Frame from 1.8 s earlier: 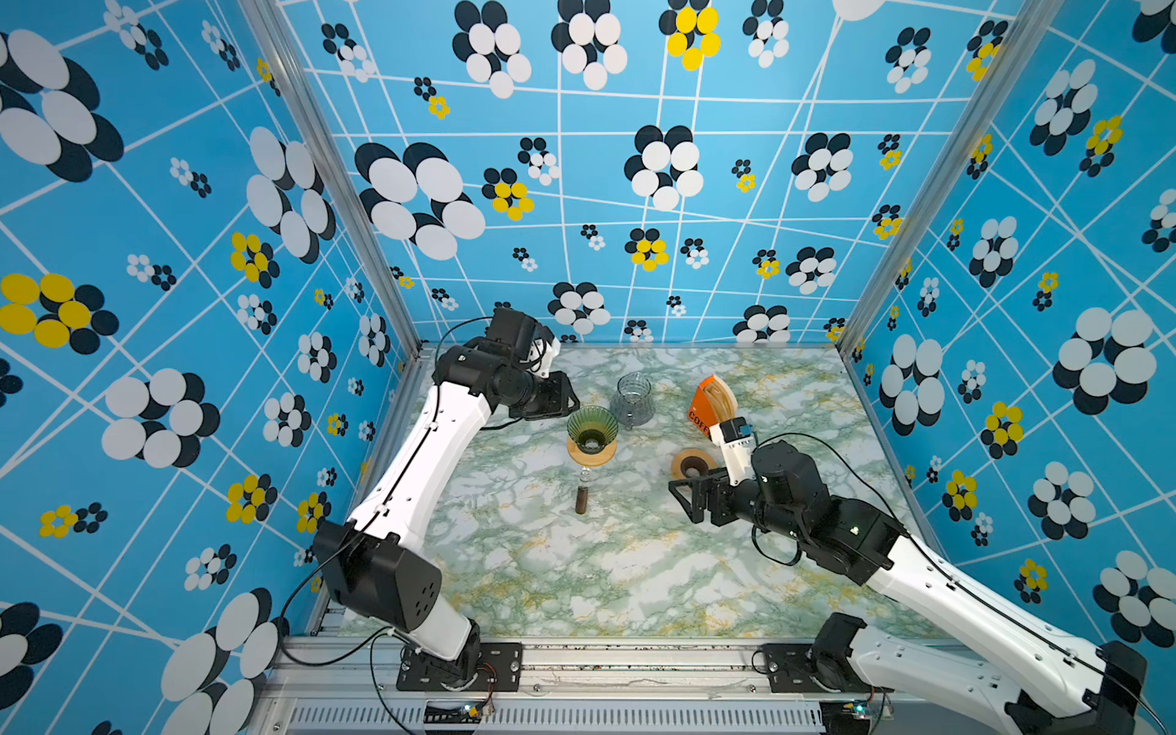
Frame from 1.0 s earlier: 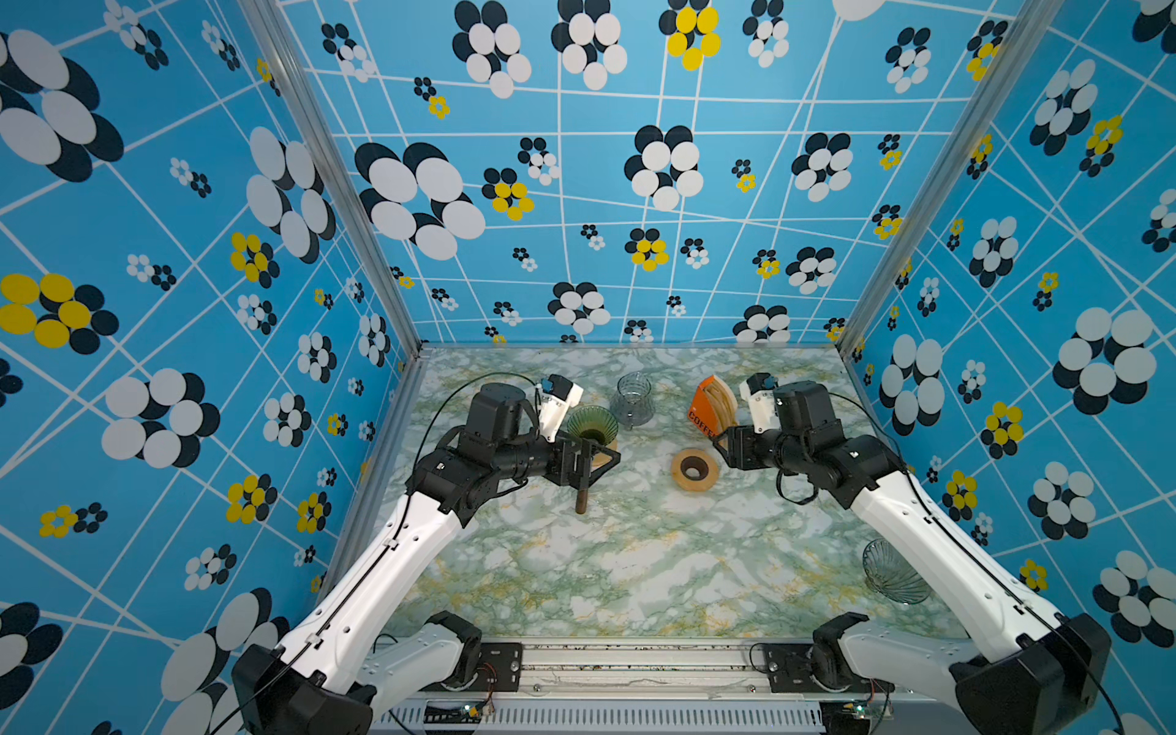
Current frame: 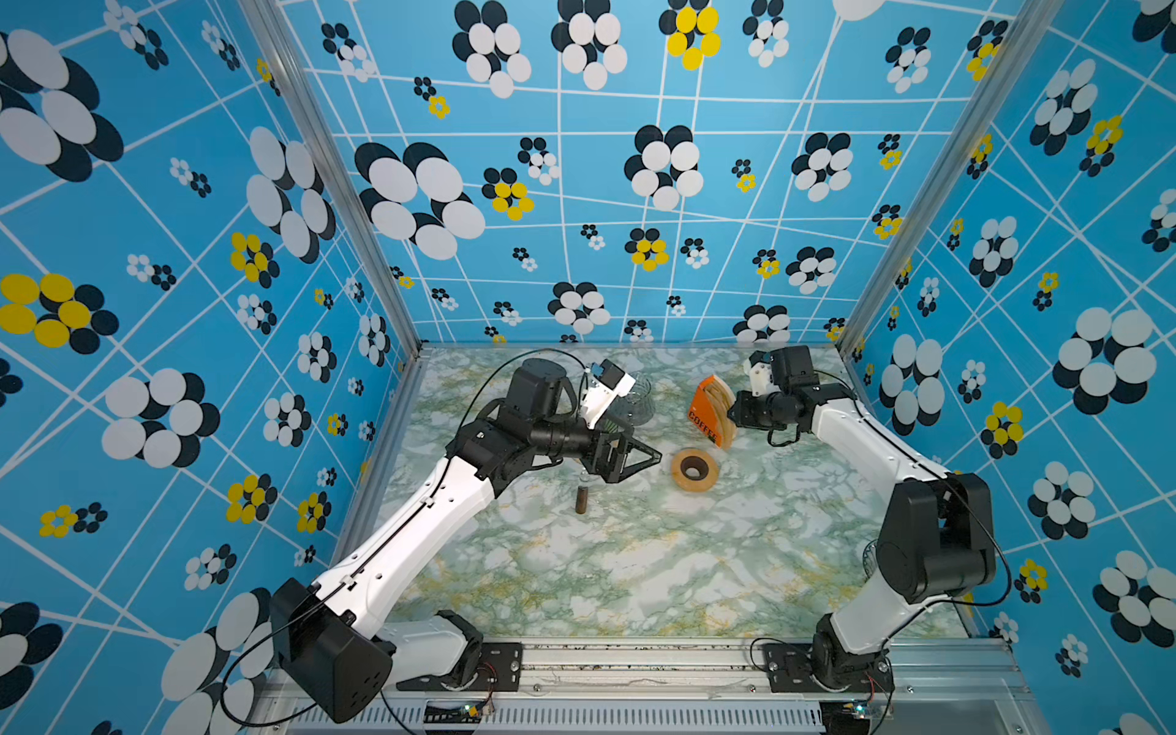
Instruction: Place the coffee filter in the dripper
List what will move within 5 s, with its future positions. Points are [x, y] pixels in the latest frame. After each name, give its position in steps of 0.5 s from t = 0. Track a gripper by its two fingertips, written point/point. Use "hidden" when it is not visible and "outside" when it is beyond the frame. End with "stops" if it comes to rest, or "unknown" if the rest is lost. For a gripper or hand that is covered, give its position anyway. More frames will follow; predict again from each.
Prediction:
brown paper coffee filter: [722, 404] [722, 407] [722, 410] [722, 410] [721, 410] [720, 410] [718, 410] [720, 410] [703, 412] [686, 415] [662, 413]
robot's left gripper: [634, 431]/[659, 457] [634, 432]/[659, 458] [633, 435]/[659, 461] [633, 435]/[659, 462] [632, 437]/[658, 463] [632, 437]/[658, 463] [632, 437]/[658, 463] [632, 437]/[658, 463] [631, 436]/[658, 462] [618, 428]/[648, 450] [573, 424]/[611, 448]
robot's right gripper: [728, 414]/[734, 415] [718, 411]/[723, 412] [710, 398]/[716, 399] [709, 401]/[714, 402] [709, 393]/[712, 394] [708, 392]/[712, 393] [708, 396]/[709, 397] [714, 393]/[714, 393] [722, 390]/[723, 390] [707, 399]/[708, 399] [663, 399]/[664, 399]

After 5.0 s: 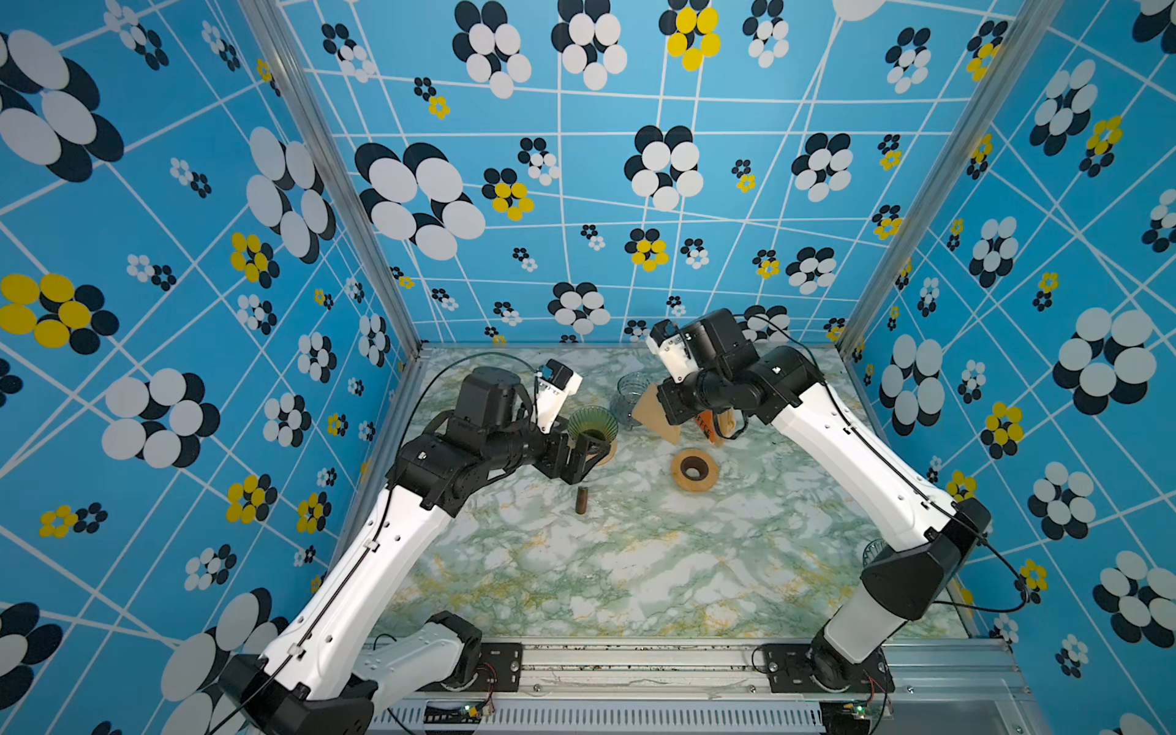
brown paper coffee filter: [658, 412] [623, 410] [615, 413] [602, 421] stops
robot's left gripper: [569, 424]/[608, 449] [539, 446]/[582, 468] [537, 440]/[579, 460] [537, 440]/[580, 459] [538, 439]/[580, 450] [538, 433]/[581, 439] [541, 429]/[586, 431] stops
robot's right gripper: [660, 398]/[661, 397] [620, 395]/[621, 394] [600, 403]/[602, 401] [586, 417]/[596, 409] [588, 419]/[602, 409] [621, 417]/[662, 408] [606, 417]/[645, 416] [603, 412]/[642, 411] [599, 420]/[638, 417] [601, 426]/[640, 422] [600, 431]/[638, 426]

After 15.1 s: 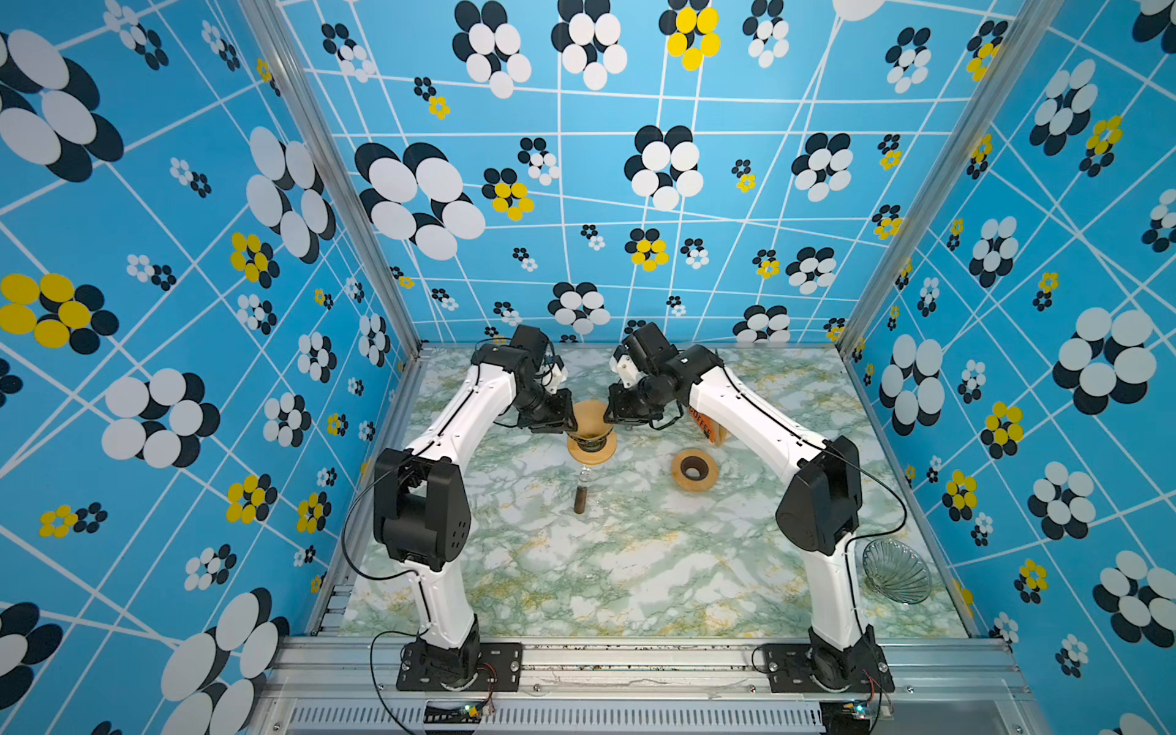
robot's left gripper: [563, 430]/[577, 428] [563, 431]/[578, 429] [564, 432]/[579, 430] [564, 431]/[579, 429] [564, 431]/[580, 429] [565, 429]/[582, 427] [556, 422]/[581, 421] [567, 401]/[608, 406] [574, 398]/[611, 415] [565, 394]/[604, 413] [562, 392]/[601, 413]
robot's right gripper: [605, 419]/[613, 419] [605, 420]/[615, 420] [604, 422]/[615, 422] [606, 421]/[617, 421] [604, 421]/[618, 421] [604, 415]/[621, 415] [610, 410]/[632, 411] [649, 421]/[675, 418] [658, 410]/[682, 410] [634, 396]/[654, 397] [630, 411]/[649, 413]

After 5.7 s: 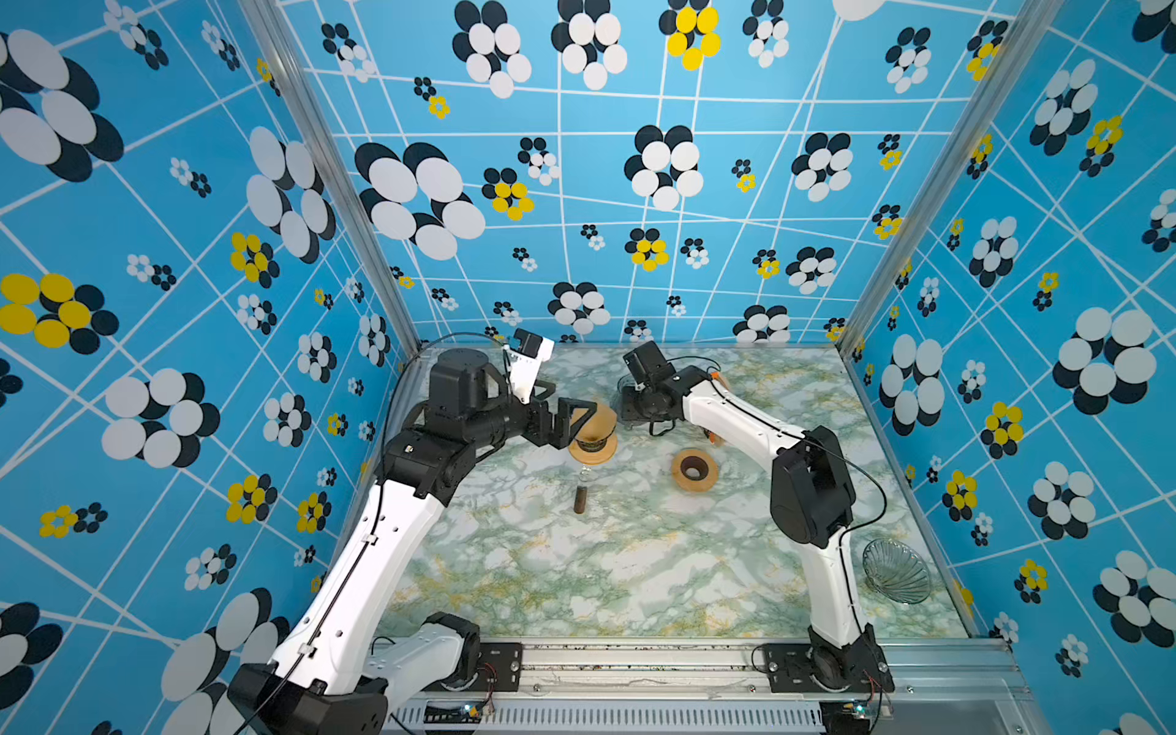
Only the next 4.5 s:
grey glass pitcher: [632, 399] [632, 399] [632, 399] [632, 399] [632, 399] [633, 400] [640, 405] [649, 417] [657, 440] [663, 470]
robot's left gripper: [555, 387]/[595, 406] [557, 388]/[596, 406] [563, 390]/[600, 409] [569, 401]/[605, 421] [568, 401]/[604, 421] [568, 401]/[604, 421] [569, 401]/[605, 421] stops
robot's right gripper: [624, 408]/[641, 409] [628, 412]/[643, 413] [631, 410]/[643, 410] [631, 409]/[640, 409] [631, 408]/[639, 408] [632, 409]/[639, 409] [644, 418]/[650, 417] [658, 426]/[665, 426] [666, 447]/[674, 446] [679, 496]/[686, 494]

